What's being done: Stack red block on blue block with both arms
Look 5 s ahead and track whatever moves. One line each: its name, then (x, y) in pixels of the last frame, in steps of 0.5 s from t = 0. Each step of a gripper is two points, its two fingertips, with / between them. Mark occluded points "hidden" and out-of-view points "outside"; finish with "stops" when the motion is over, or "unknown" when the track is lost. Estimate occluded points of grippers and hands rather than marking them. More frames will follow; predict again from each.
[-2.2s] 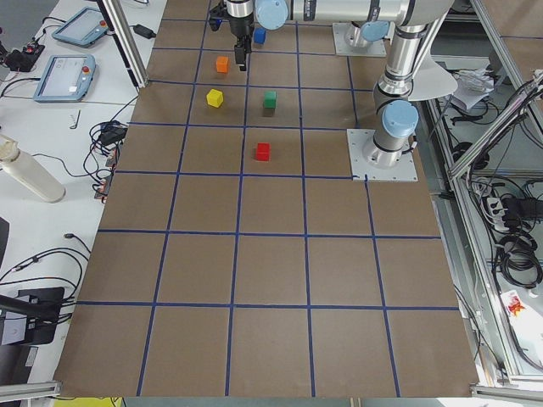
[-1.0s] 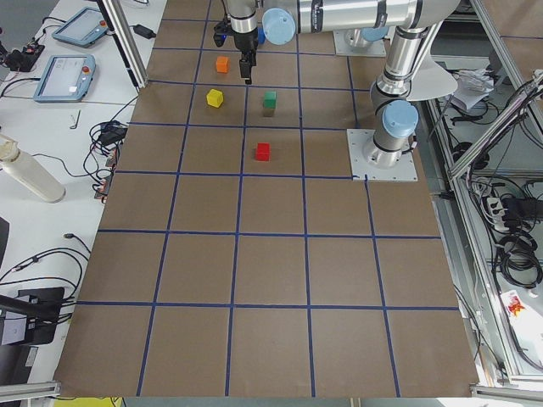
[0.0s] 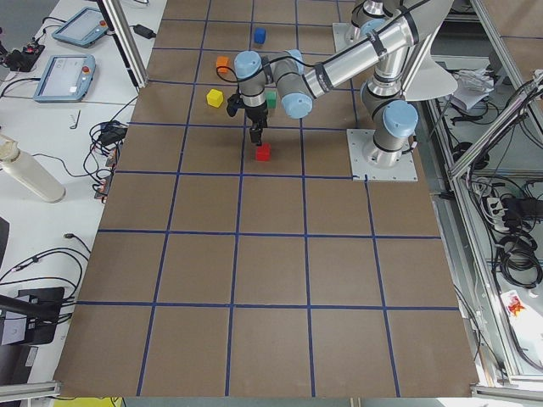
red block: (263, 152) (263, 152) (263, 151) (255, 135) (248, 119) (251, 98) (260, 74) (263, 69) (263, 75) stops
robot's left gripper: (260, 146)/(265, 129) (265, 155)/(269, 138) (264, 158)/(268, 142) (261, 155)/(264, 145) (250, 134)/(252, 124) (249, 94)/(251, 85) (261, 69)/(262, 60) (265, 71)/(266, 63) (265, 77)/(265, 70) (263, 73)/(264, 60) (255, 64)/(254, 49)

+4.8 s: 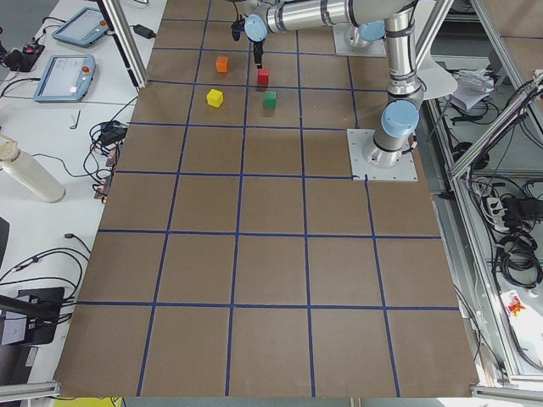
robot's left gripper: (257, 66)/(258, 52) (253, 63)/(252, 48) (251, 54)/(251, 39) (247, 47)/(247, 30) (246, 62)/(248, 43) (252, 74)/(254, 55) (253, 80)/(255, 62) (253, 85)/(255, 67) stops
robot's right gripper: outside outside outside outside (261, 21)/(264, 10) (264, 48)/(268, 37) (263, 69)/(266, 57) (263, 74)/(266, 62) (263, 80)/(266, 68) (262, 77)/(264, 69) (256, 49)/(259, 42)

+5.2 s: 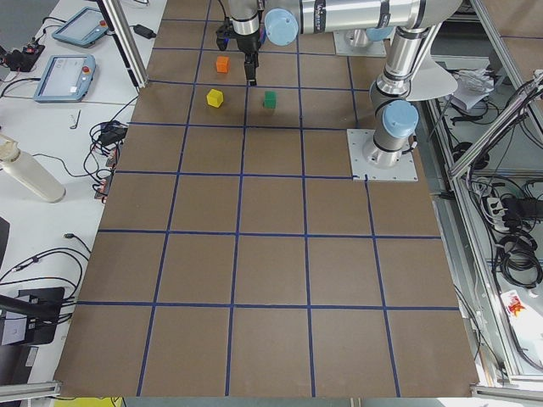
robot's right gripper: (254, 37)/(257, 30) (256, 20)/(259, 13) (259, 11)/(261, 4) (259, 8)/(261, 2) (260, 8)/(262, 1) (261, 13)/(263, 6) (258, 20)/(261, 14) (259, 24)/(262, 18) (260, 26)/(263, 20) (260, 27)/(263, 19) (256, 17)/(260, 8)

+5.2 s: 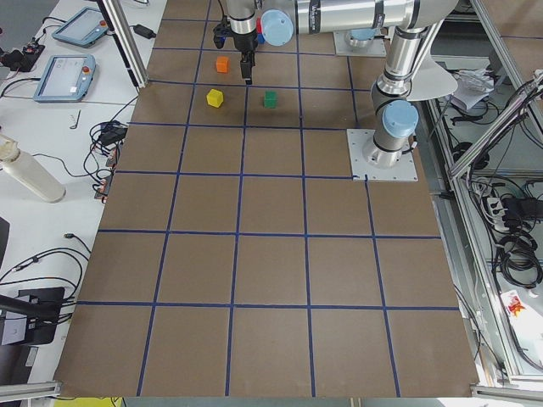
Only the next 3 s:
robot's right gripper: (255, 4)/outside outside outside outside outside outside outside

